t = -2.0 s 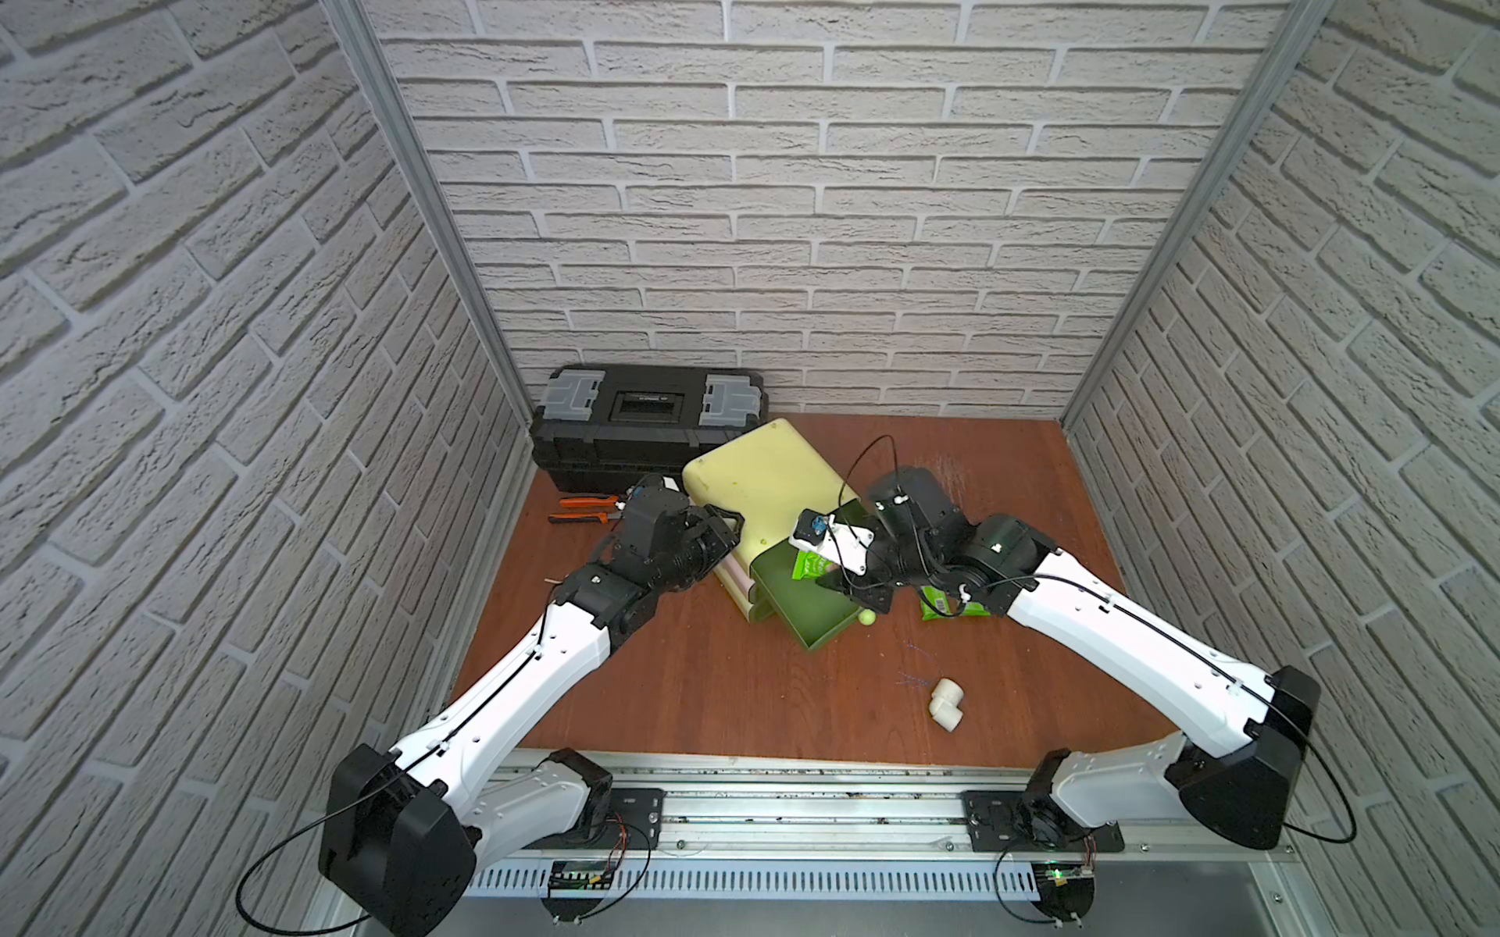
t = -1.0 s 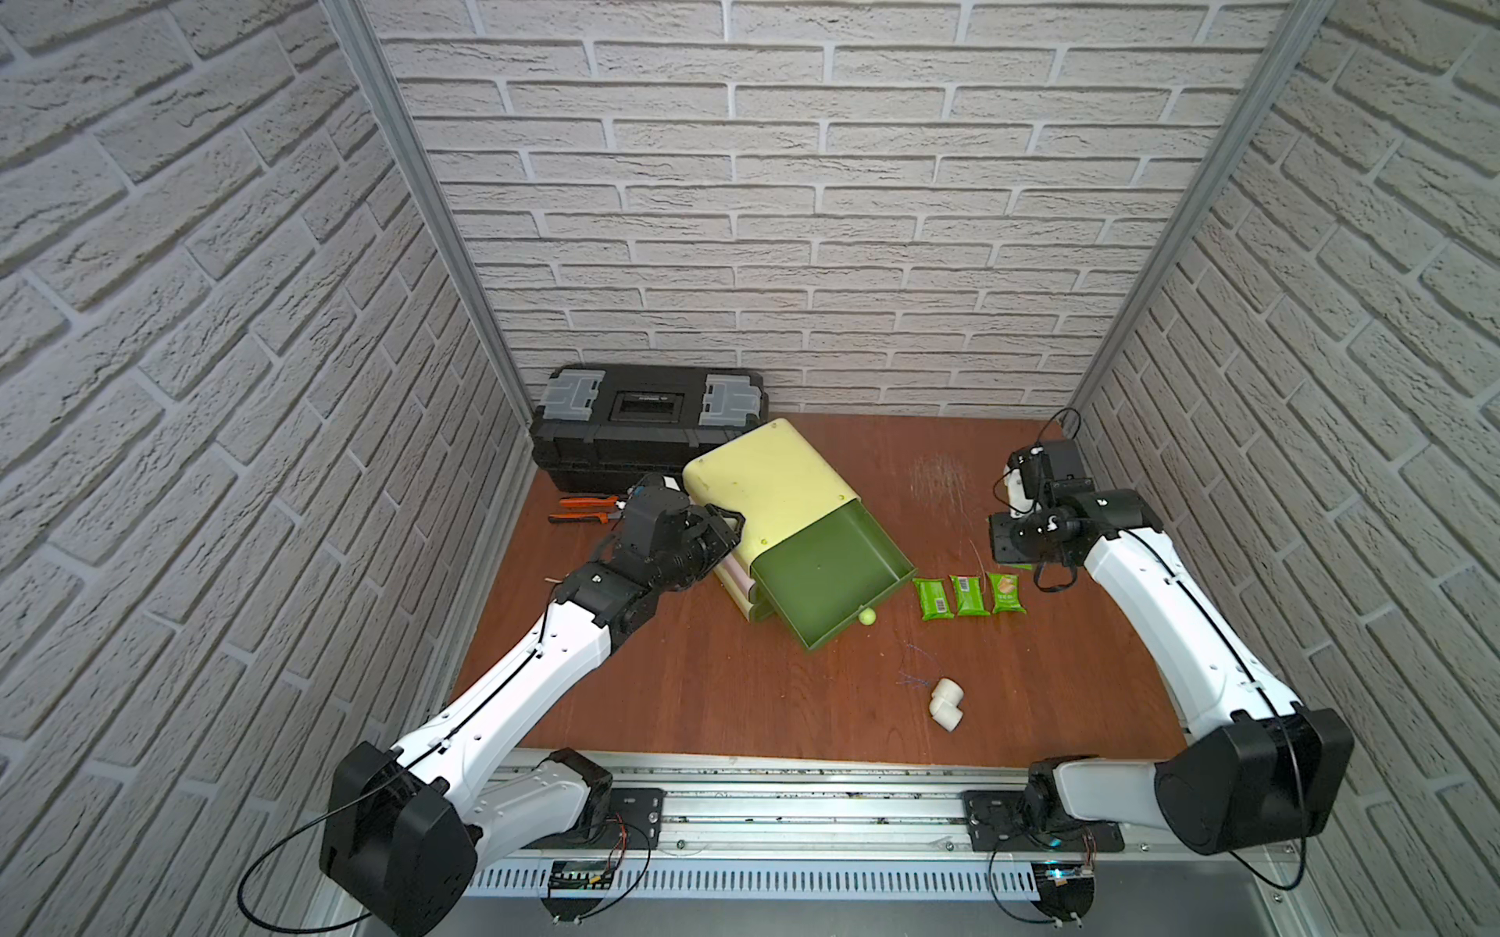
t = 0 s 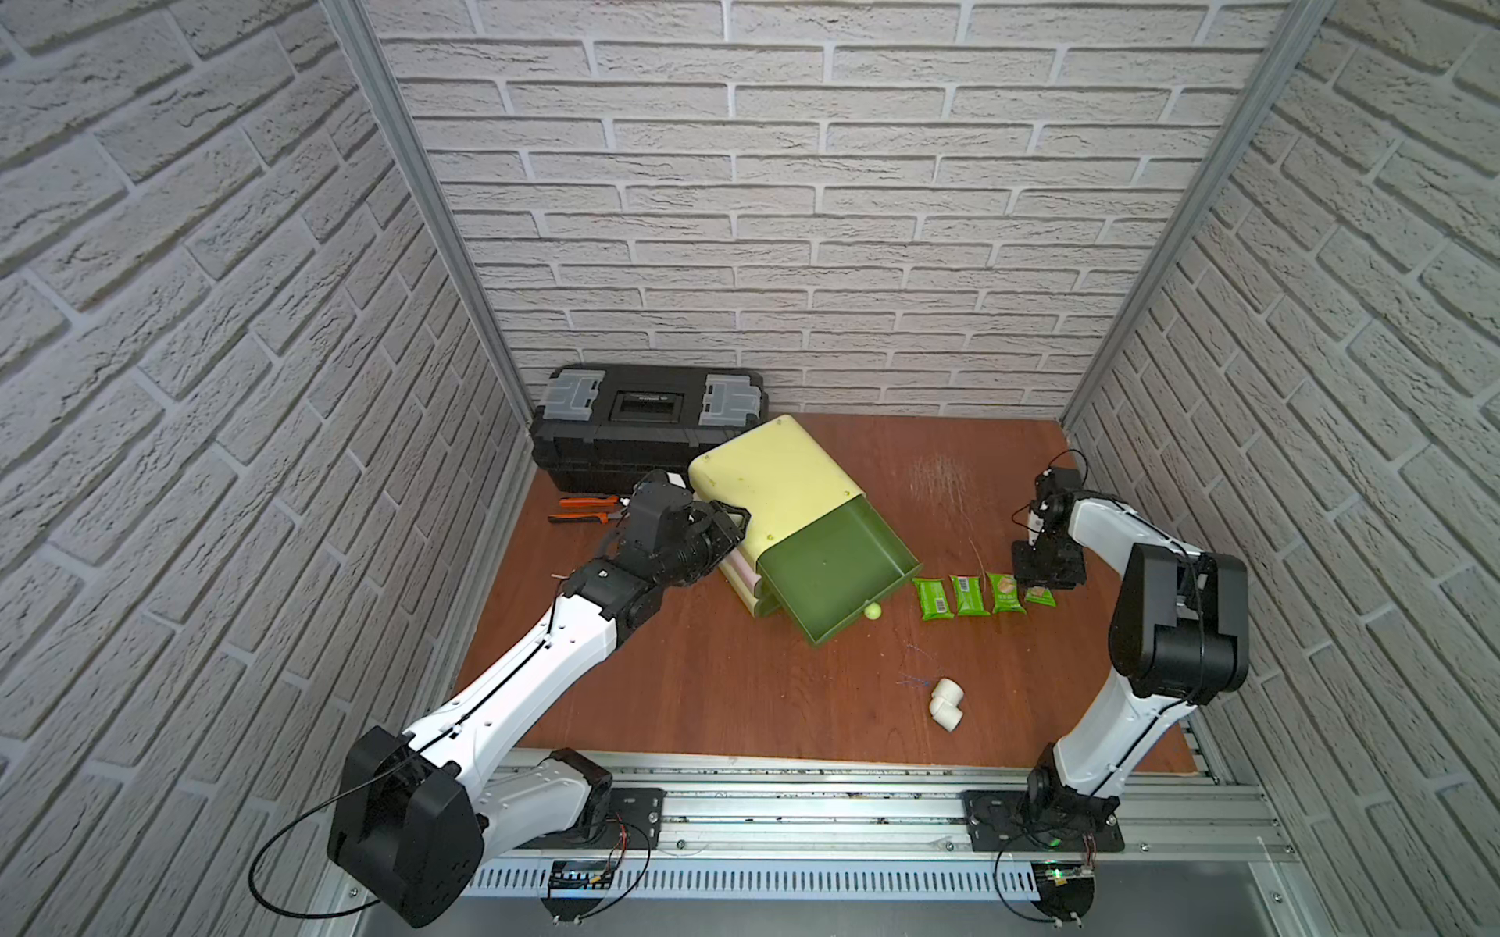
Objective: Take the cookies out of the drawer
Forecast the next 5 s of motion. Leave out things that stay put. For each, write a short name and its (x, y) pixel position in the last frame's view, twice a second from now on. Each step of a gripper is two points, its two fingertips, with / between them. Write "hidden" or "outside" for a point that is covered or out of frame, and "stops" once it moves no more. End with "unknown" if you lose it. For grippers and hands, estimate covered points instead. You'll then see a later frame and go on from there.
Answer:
green drawer with round knob: (837, 569) (837, 569) (837, 569) (837, 569) (837, 569) (837, 569) (835, 565) (813, 543) (785, 513) stops
right gripper: (1029, 590)/(1041, 586) (1023, 581)/(1045, 580) (1005, 567)/(1025, 562) (953, 572)/(948, 550) (925, 642)/(920, 627) (887, 655)/(882, 643) (863, 632)/(862, 620) (839, 597)/(841, 588) (804, 565)/(809, 555) (795, 560)/(799, 550) (798, 589)/(803, 578)

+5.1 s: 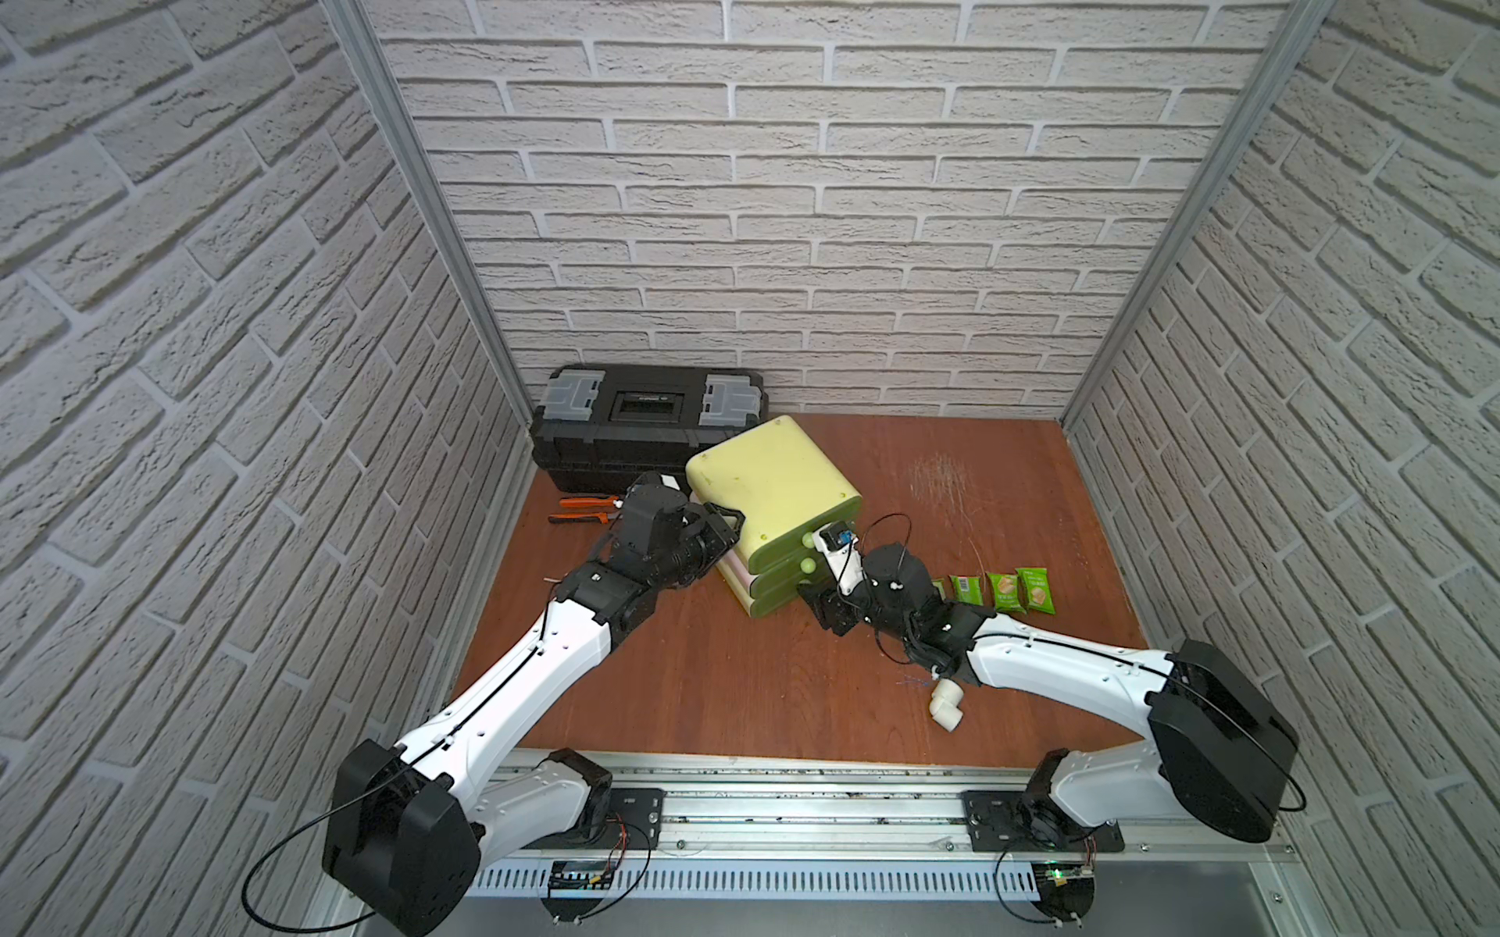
green drawer with round knob: (776, 543) (776, 543) (776, 543) (782, 550) (791, 559) (809, 577) (827, 595) stops
black cookie packet: hidden hidden hidden hidden hidden hidden (795, 611) (801, 628) (809, 643) stops
black cookie packet: hidden hidden hidden hidden hidden hidden (783, 579) (788, 587) (796, 598) (806, 614) (806, 614)
black cookie packet: hidden hidden hidden hidden hidden hidden (832, 553) (840, 564) (853, 582) (872, 609) (872, 609)
black packet with cookie picture: hidden hidden hidden hidden hidden hidden (816, 583) (824, 599) (834, 618) (846, 637) (846, 637)
right gripper: (799, 595)/(804, 583) (797, 583)/(806, 572) (799, 577)/(806, 567) (810, 585)/(817, 575) (825, 598)/(832, 588) (847, 623)/(854, 614) (870, 649)/(877, 640) (867, 656)/(874, 645) (866, 662)/(874, 649) (868, 659)/(877, 645) (855, 643)/(862, 629)

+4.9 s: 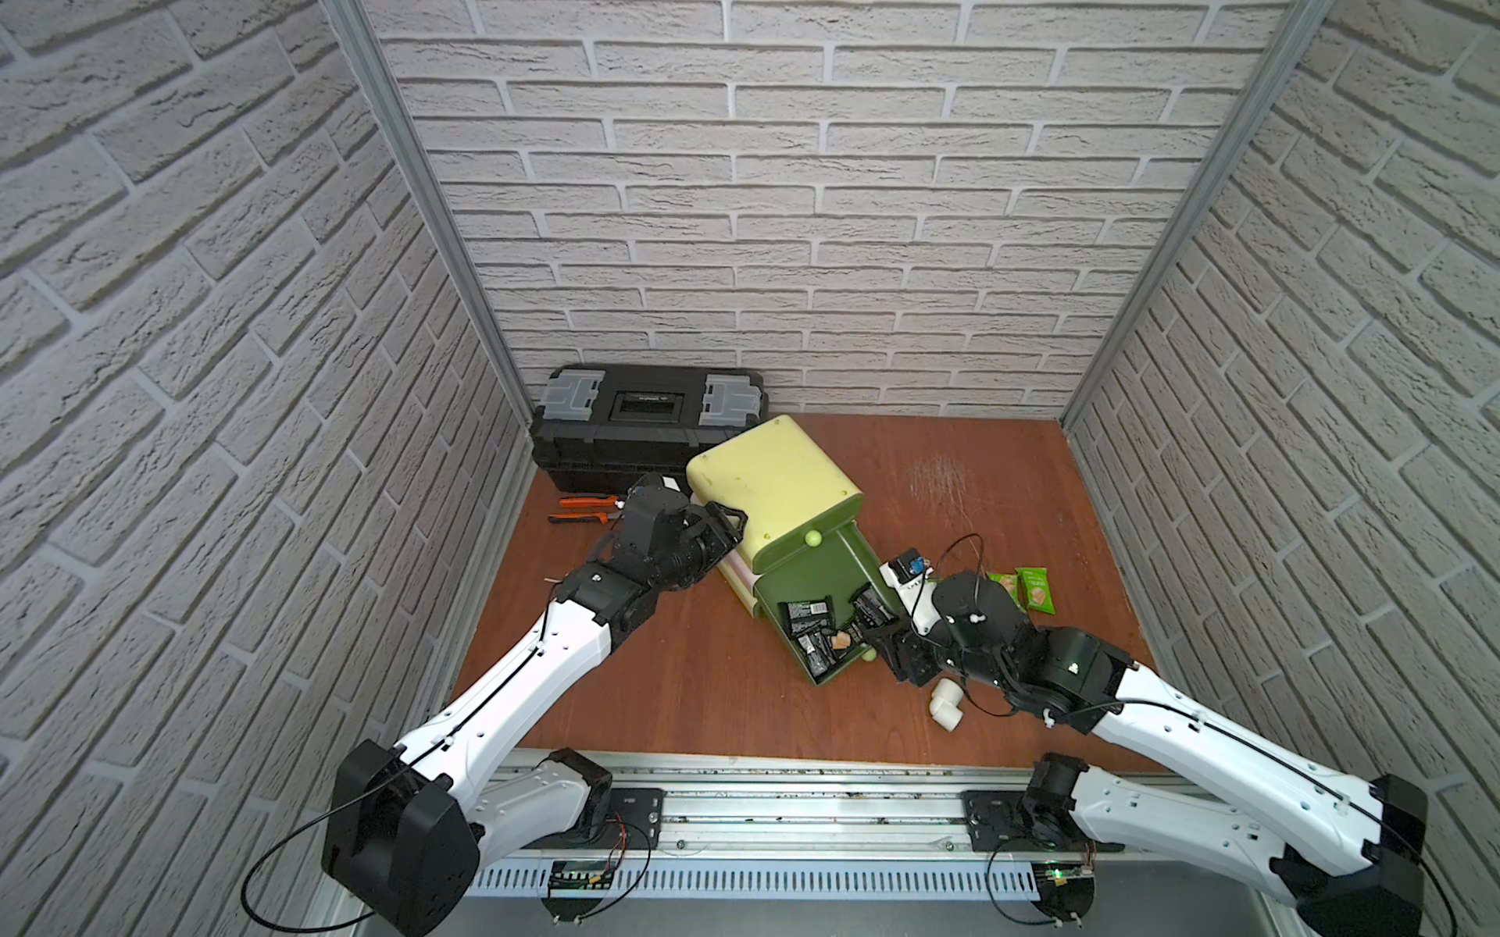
black cookie packet: (816, 651) (816, 651) (816, 651) (816, 651) (816, 651) (818, 649) (829, 640) (865, 624) (930, 587) (932, 583) (939, 597)
left gripper: (738, 511)/(745, 525) (694, 542)/(705, 556) (722, 583)/(732, 599) (755, 602)/(764, 619) stops
right gripper: (865, 642)/(872, 628) (828, 647)/(833, 631) (809, 643)/(818, 628) (802, 637)/(813, 626) (805, 639)/(815, 629) (809, 640)/(818, 630) (820, 638)/(824, 625) (857, 631)/(856, 613) (934, 597)/(931, 578) (939, 587)/(937, 572) (947, 601)/(945, 585)

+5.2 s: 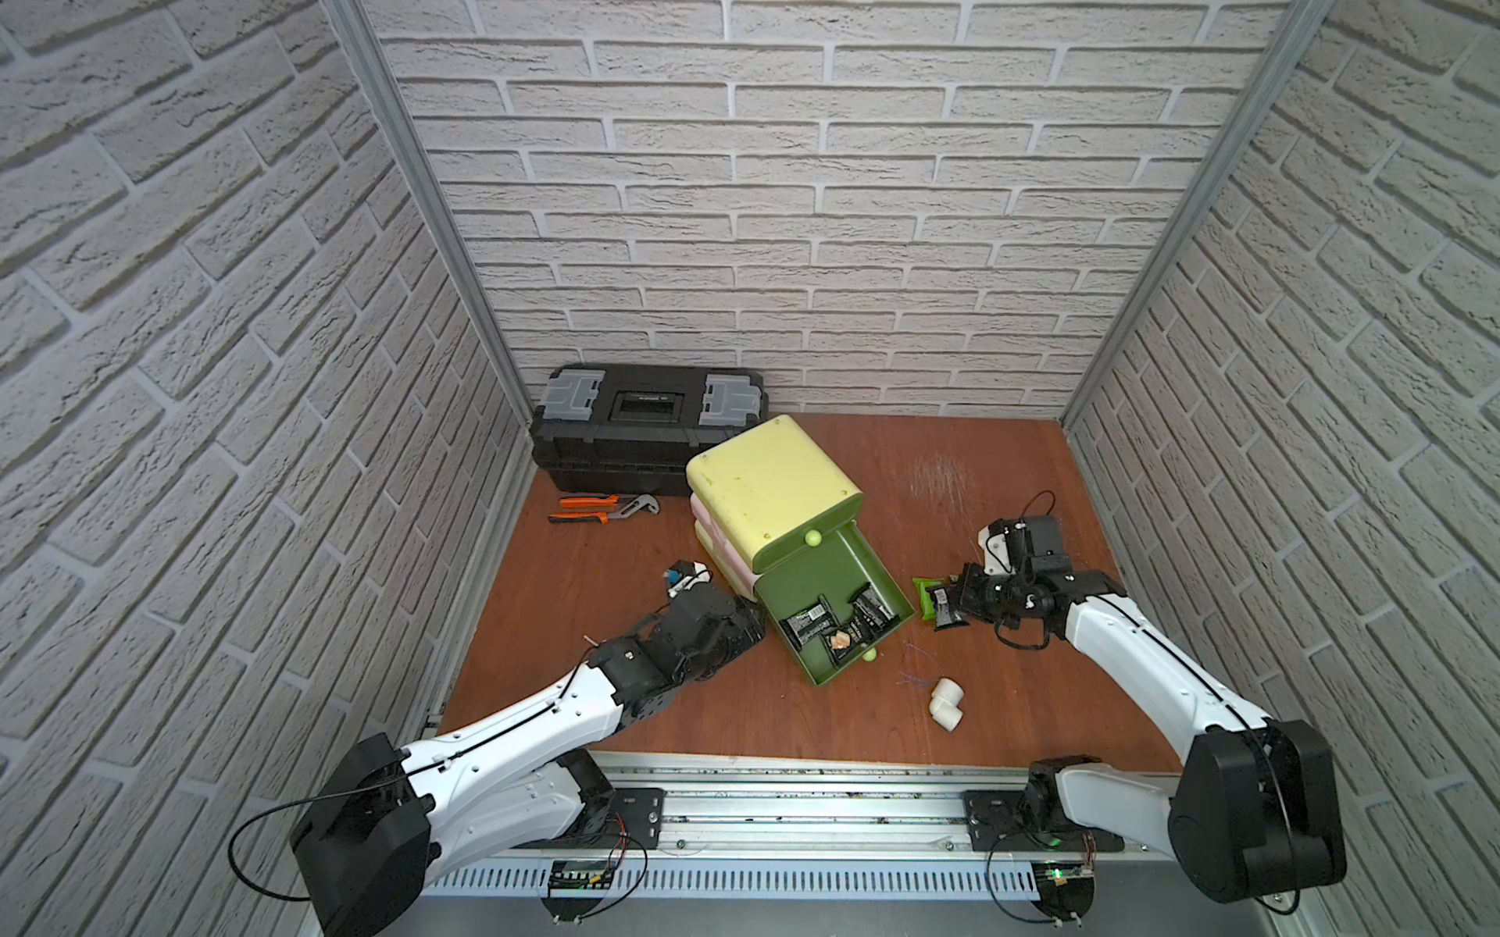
black cookie packet: (947, 604) (941, 626) (938, 640) stops
black cookie packet: (806, 623) (806, 623) (806, 623) (806, 623) (806, 623) (806, 623) hidden hidden hidden hidden (838, 599)
left gripper: (757, 602)/(766, 618) (760, 601)/(769, 617) (763, 599)/(772, 615) (765, 596)/(774, 613) (755, 598)/(765, 614) (734, 605)/(742, 620) (727, 609)/(734, 623) (727, 610)/(734, 624) (727, 611)/(734, 625) (734, 610)/(741, 624) (758, 606)/(765, 620)
right gripper: (956, 609)/(954, 593) (952, 627)/(949, 610) (931, 635)/(929, 618) (885, 631)/(885, 613) (839, 622)/(843, 604) (806, 614)/(817, 598) (799, 614)/(811, 600) (798, 615)/(809, 602) (797, 616)/(807, 604) (807, 613)/(813, 600) (842, 608)/(842, 593)

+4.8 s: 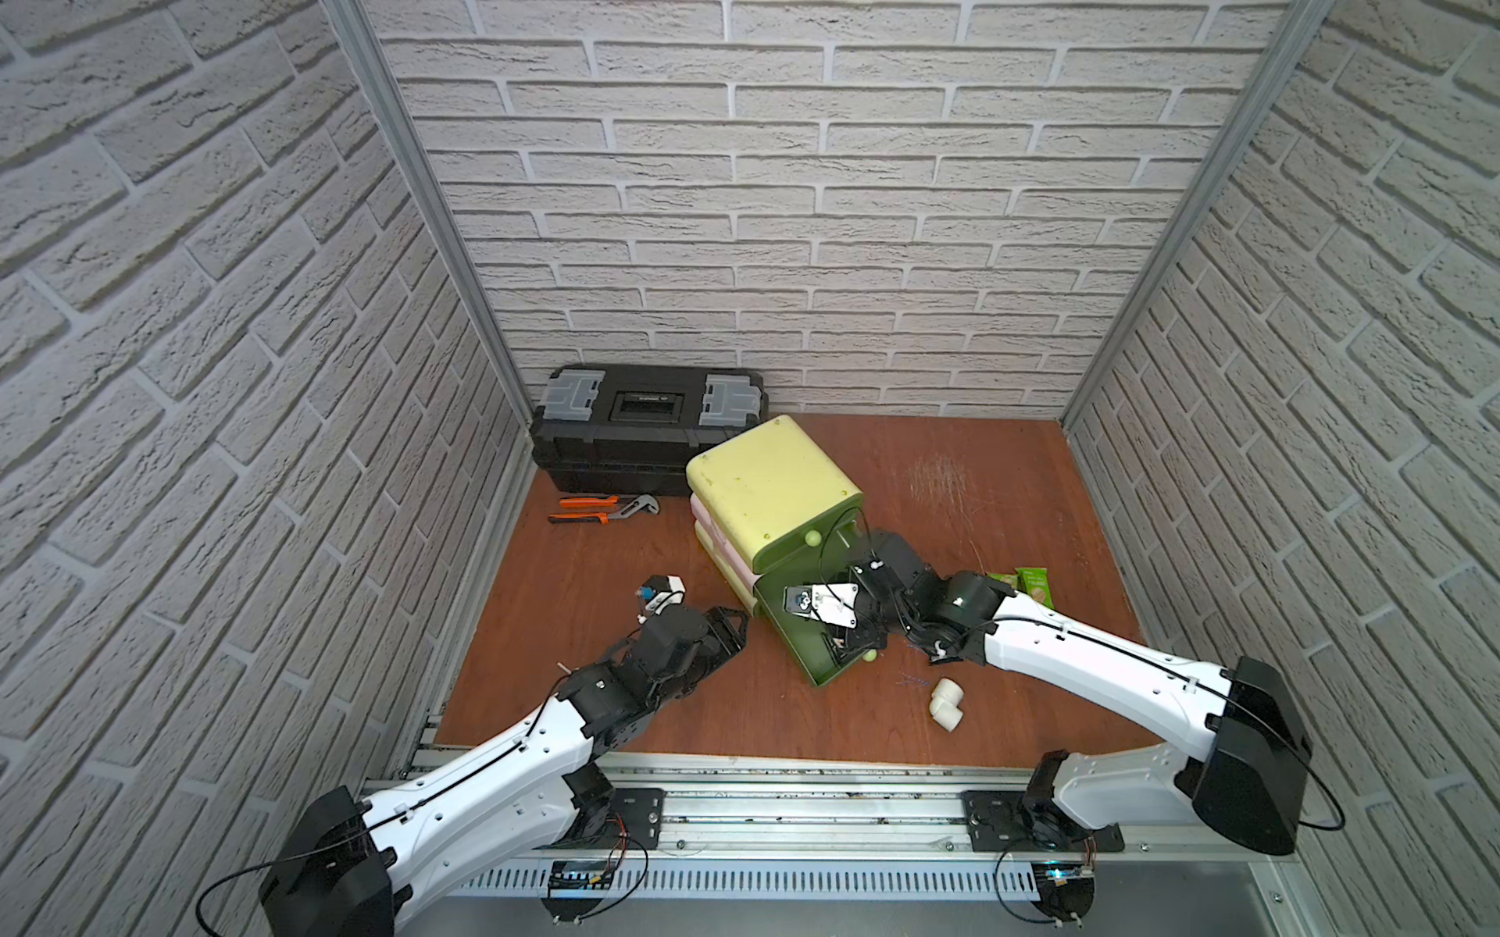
black cookie packet: (806, 602) (874, 595) (922, 619) (969, 642) (990, 656) stops
left gripper: (743, 609)/(750, 623) (776, 602)/(783, 616) (776, 602)/(783, 616) (776, 602)/(783, 616) (776, 603)/(783, 617) (779, 605)/(786, 619) (785, 607)/(790, 621) (779, 604)/(784, 618) (752, 582)/(761, 600) (734, 525)/(744, 542) (736, 515)/(745, 529)
right gripper: (813, 611)/(816, 597) (874, 604)/(872, 588) (918, 624)/(922, 614) (962, 644)/(973, 639) (980, 651)/(995, 649) (968, 633)/(983, 630) (915, 610)/(908, 588) (860, 618)/(853, 599) stops

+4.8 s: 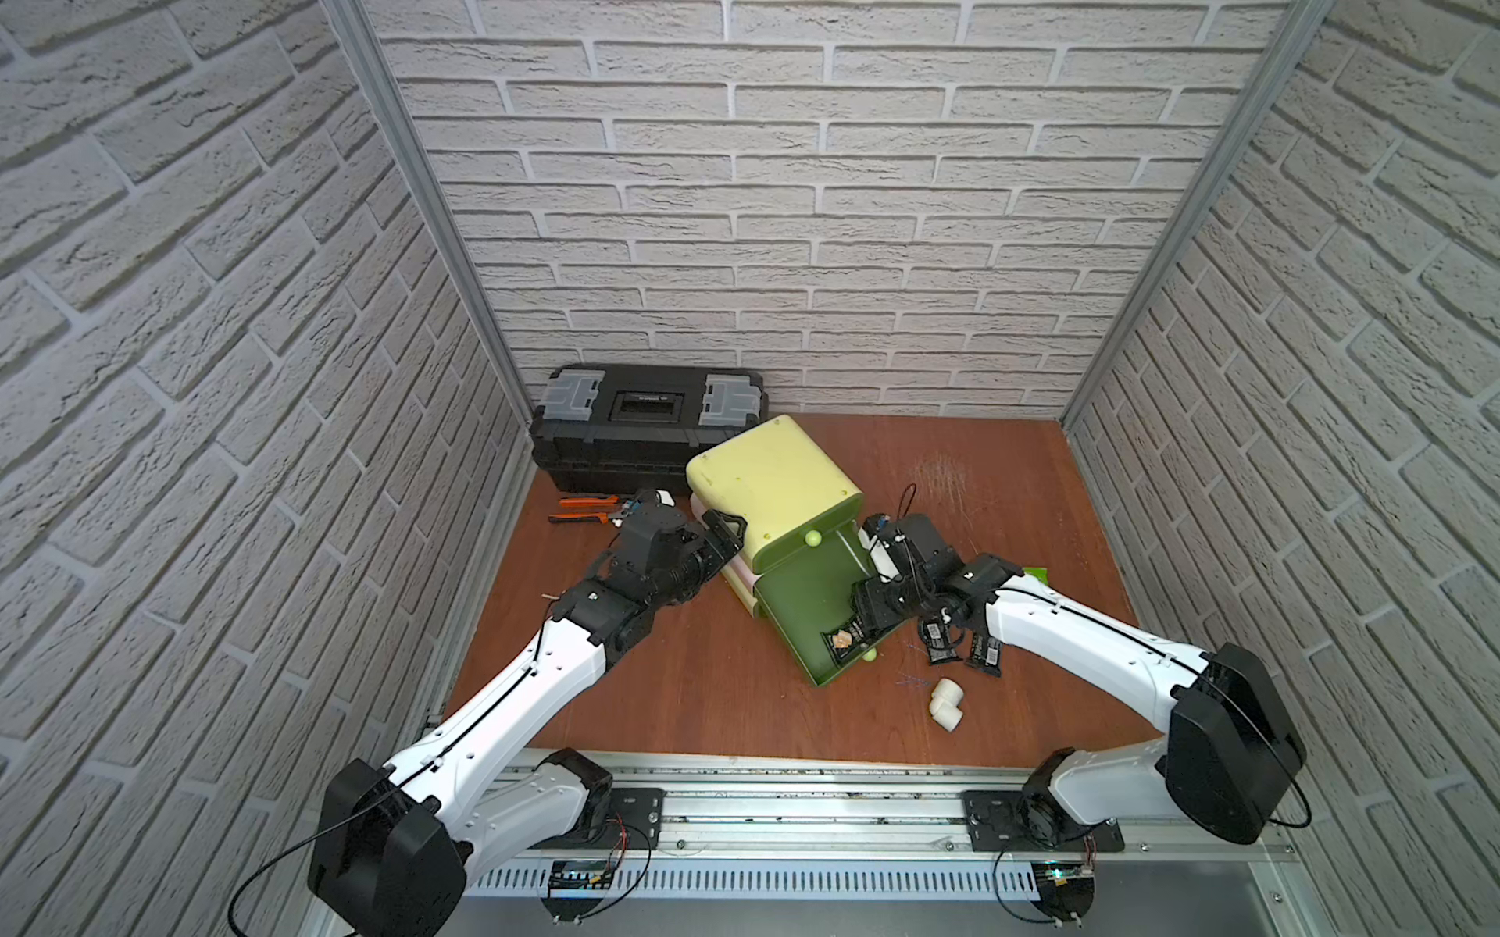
black cookie packet: (872, 609) (872, 609) (872, 609) (869, 608) (866, 604) (882, 594) (947, 611) (1005, 638) (1014, 646) stops
right gripper: (860, 616)/(855, 595) (860, 616)/(853, 595) (858, 614)/(851, 595) (856, 611)/(849, 595) (855, 608)/(850, 594) (874, 600)/(869, 584) (937, 613)/(939, 601) (994, 631)/(1003, 625) (1005, 632)/(1019, 631) (984, 620)/(992, 612) (947, 604)/(942, 581)

